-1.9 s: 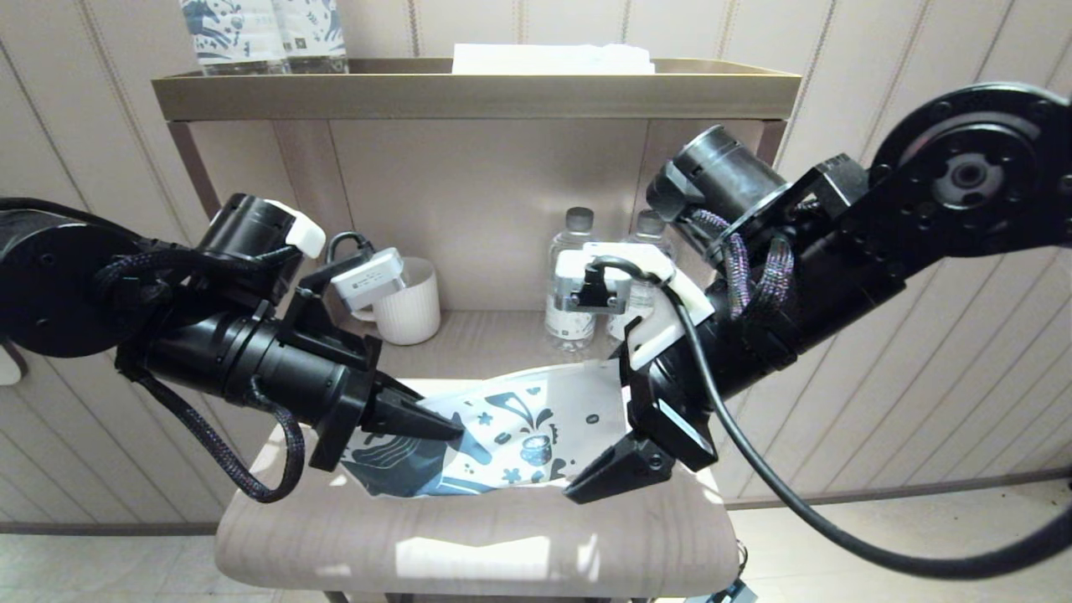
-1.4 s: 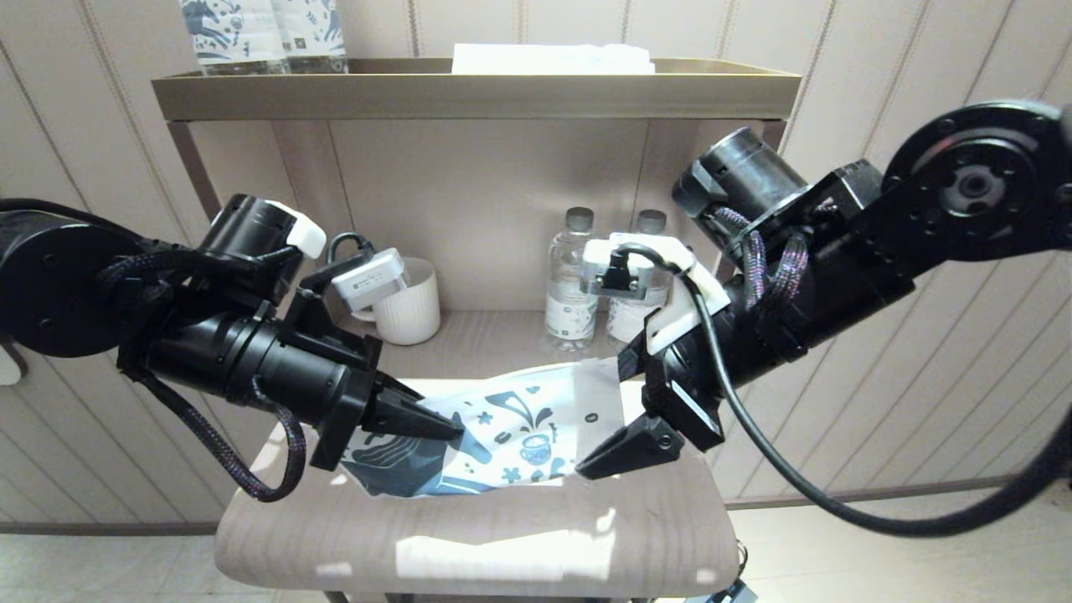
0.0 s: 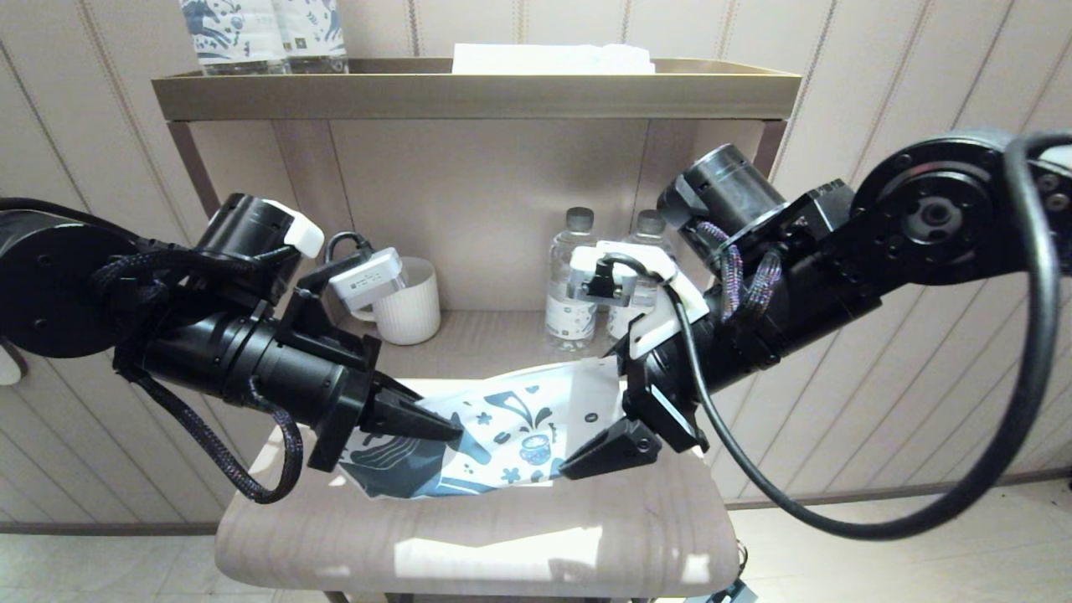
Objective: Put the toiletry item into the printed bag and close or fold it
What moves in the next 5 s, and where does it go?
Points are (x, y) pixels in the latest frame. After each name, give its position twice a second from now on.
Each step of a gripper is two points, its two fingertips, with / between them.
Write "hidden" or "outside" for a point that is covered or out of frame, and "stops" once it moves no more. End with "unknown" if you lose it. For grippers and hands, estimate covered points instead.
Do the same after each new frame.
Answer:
white bag with blue horse print: (481, 434) (477, 435) (474, 437) (460, 444) (439, 455) (403, 462) (361, 463) (336, 467) (315, 471) stops
robot's left gripper: (461, 430)/(461, 432) (460, 430)/(460, 433) (460, 432)/(461, 434) (462, 412)/(467, 456) (457, 389)/(461, 457) (451, 375)/(450, 456) (445, 365)/(439, 456) (443, 358)/(435, 445) (445, 354)/(440, 438) stops
robot's right gripper: (560, 480)/(578, 390) (556, 444)/(566, 404) (557, 429)/(558, 426) (557, 433)/(558, 430) (537, 456)/(537, 452) (497, 475)/(497, 471) (454, 465)/(455, 462) (430, 472)/(431, 468) (420, 474)/(421, 470) stops

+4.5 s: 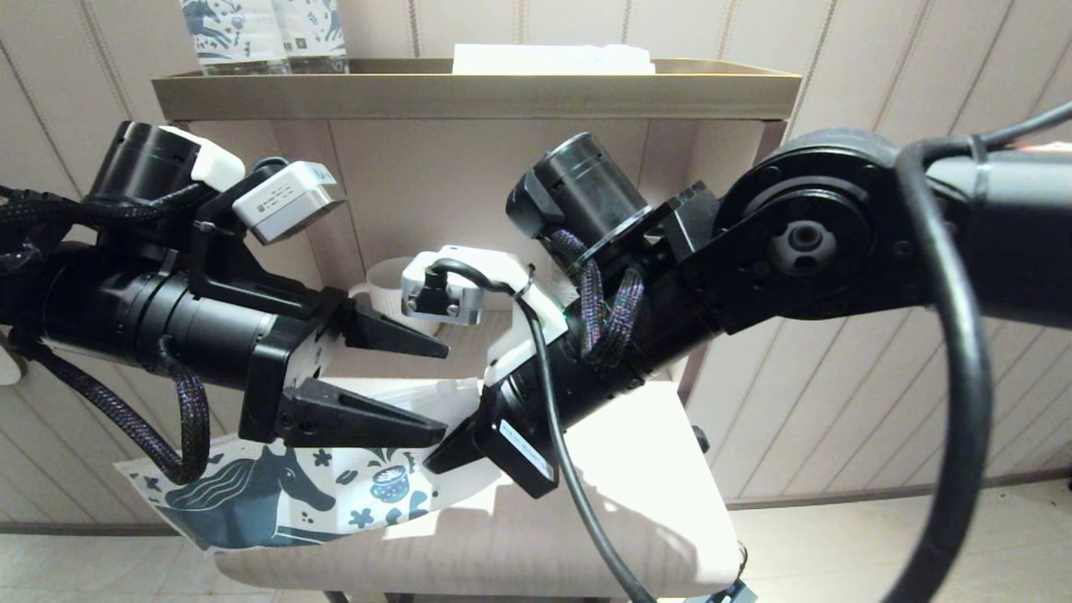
white bag with blue horse print: (313, 474) (312, 469) (313, 465) (345, 484) (382, 506) (384, 502) (380, 493) (376, 485) (369, 479) (363, 473) (361, 464)
robot's left gripper: (448, 352)/(444, 437) (449, 351)/(445, 436) (447, 374)/(447, 395) (448, 384)/(448, 388) (451, 389)/(451, 393) (452, 393)/(452, 394) (451, 384)/(451, 386) (430, 342)/(430, 364) (436, 334)/(443, 381) (450, 321)/(470, 384) (452, 324)/(476, 395)
robot's right gripper: (420, 474)/(422, 470) (420, 472)/(421, 467) (418, 470)/(420, 466) (420, 470)/(421, 465) (466, 443)/(467, 439) (490, 442)/(491, 438) (492, 440)/(493, 436) (478, 431)/(479, 427) (461, 427)/(463, 423) (454, 420)/(456, 416) (454, 419)/(456, 416)

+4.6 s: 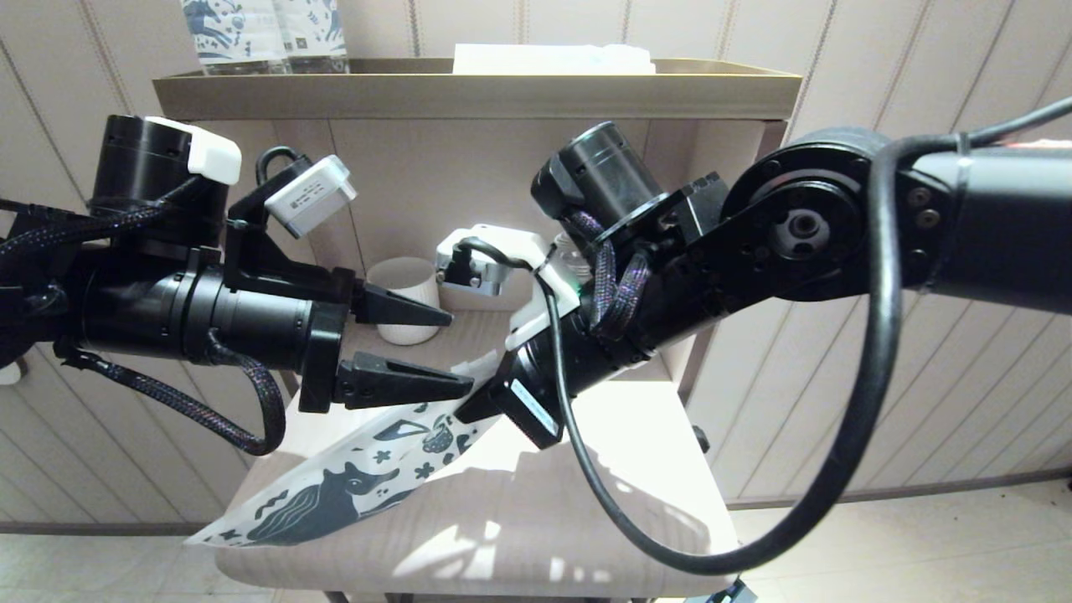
white bag with blue horse print: (362, 472) (361, 462) (360, 451) (359, 441) (366, 456) (383, 473) (403, 476) (385, 462) (408, 420) stops
robot's left gripper: (453, 320)/(474, 387) (452, 324)/(476, 396) (460, 343)/(471, 377) (470, 366)/(472, 369) (473, 368)/(474, 371) (475, 368)/(476, 371) (475, 366)/(477, 369) (475, 365)/(477, 368) (477, 347)/(479, 350) (479, 354)/(480, 357) (480, 359)/(481, 362)
robot's right gripper: (454, 420)/(456, 416) (455, 419)/(456, 415) (453, 421)/(455, 418) (448, 426)/(449, 423) (460, 423)/(462, 419) (477, 413)/(478, 410) (481, 402)/(482, 399) (477, 425)/(479, 421) (472, 443)/(473, 439) stops

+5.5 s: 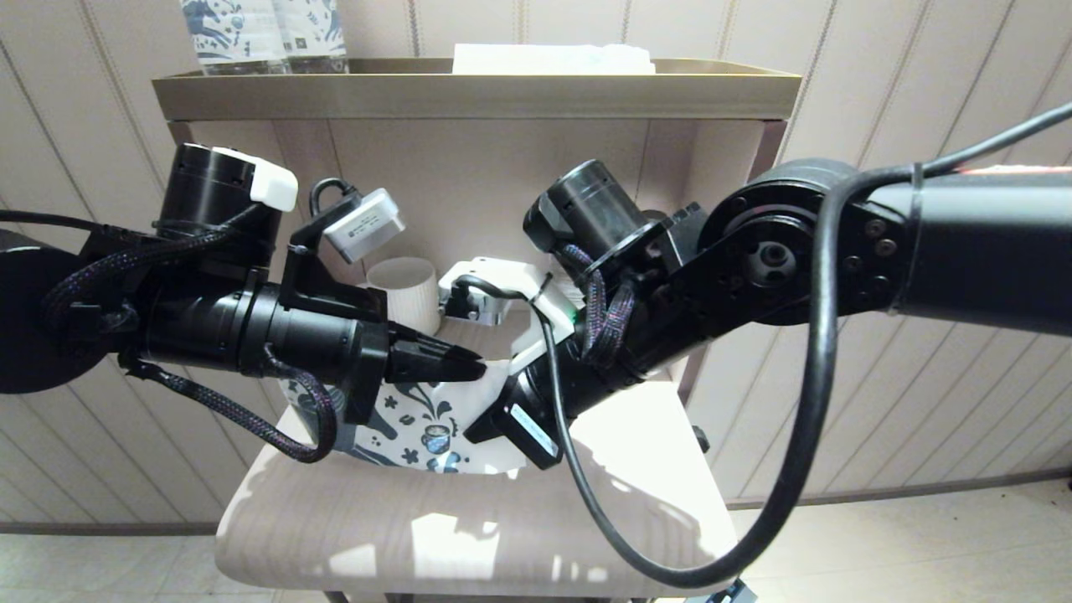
white bag with blue horse print: (407, 417) (402, 416) (401, 419) (396, 425) (389, 433) (383, 438) (379, 441) (376, 444) (375, 448) stops
robot's right gripper: (465, 447)/(467, 443) (461, 449)/(463, 445) (452, 469)/(470, 431) (437, 489)/(473, 415) (434, 494)/(474, 406) (431, 499)/(472, 405) (432, 474)/(459, 417) (426, 487)/(463, 409) stops

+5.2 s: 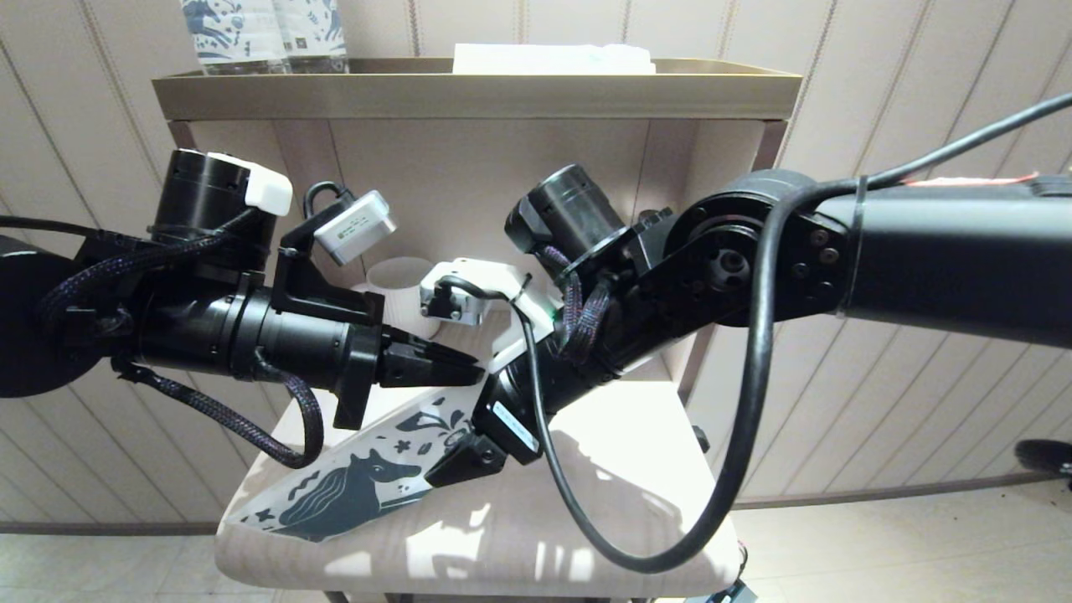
white bag with blue horse print: (373, 457) (376, 454) (378, 451) (381, 451) (387, 452) (388, 456) (389, 457) (389, 457) (398, 446) (417, 435) (444, 432)
robot's right gripper: (421, 489)/(464, 399) (419, 489)/(465, 397) (432, 484)/(471, 404) (430, 485)/(473, 394) (429, 488)/(475, 393) (431, 488)/(476, 392) (432, 489)/(478, 392) (436, 471)/(470, 400) (453, 434)/(454, 431) (458, 437)/(459, 433) (473, 429)/(475, 425)

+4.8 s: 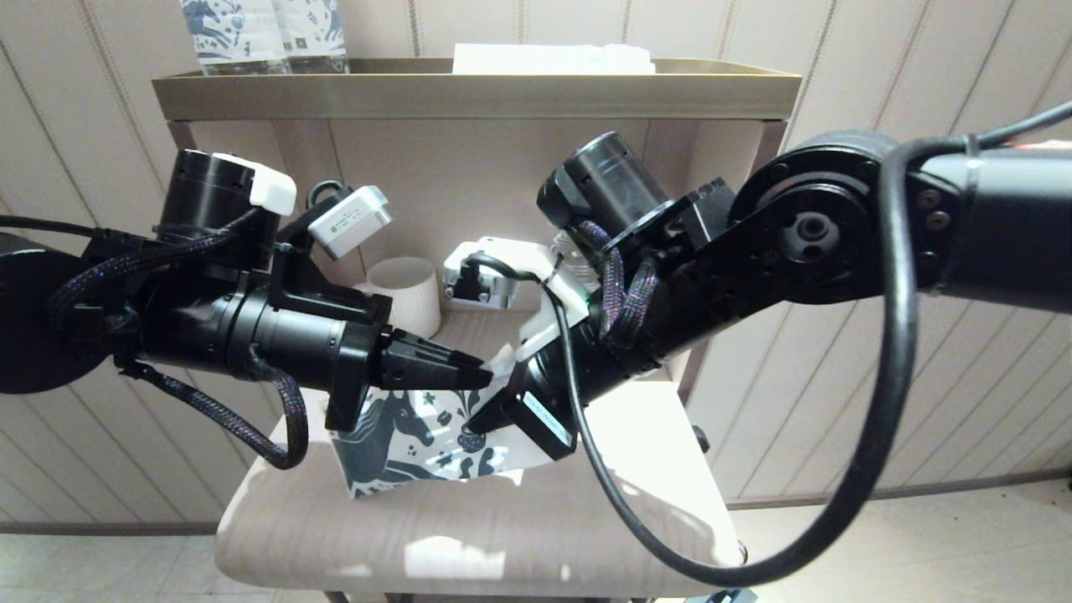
white bag with blue horse print: (432, 429) (461, 436) (481, 444) (466, 433) (448, 416) (439, 405) (436, 405) (437, 404) (455, 401) (462, 389) (467, 375)
robot's left gripper: (487, 374)/(487, 376) (488, 377)/(488, 379) (490, 378)/(490, 381) (488, 374)/(489, 376) (475, 351)/(476, 354) (472, 349)/(473, 352) (467, 344)/(468, 347) (467, 347)/(468, 350) (463, 340)/(467, 352) (456, 329)/(476, 378) (431, 283)/(458, 337)
robot's right gripper: (468, 430)/(470, 427) (486, 428)/(487, 424) (505, 434)/(506, 430) (498, 448)/(499, 444) (492, 394)/(494, 391) (493, 394)/(495, 391) (490, 398)/(491, 395) (490, 395)/(492, 392) (492, 400)/(494, 397) (491, 404)/(493, 401) (493, 377)/(495, 374)

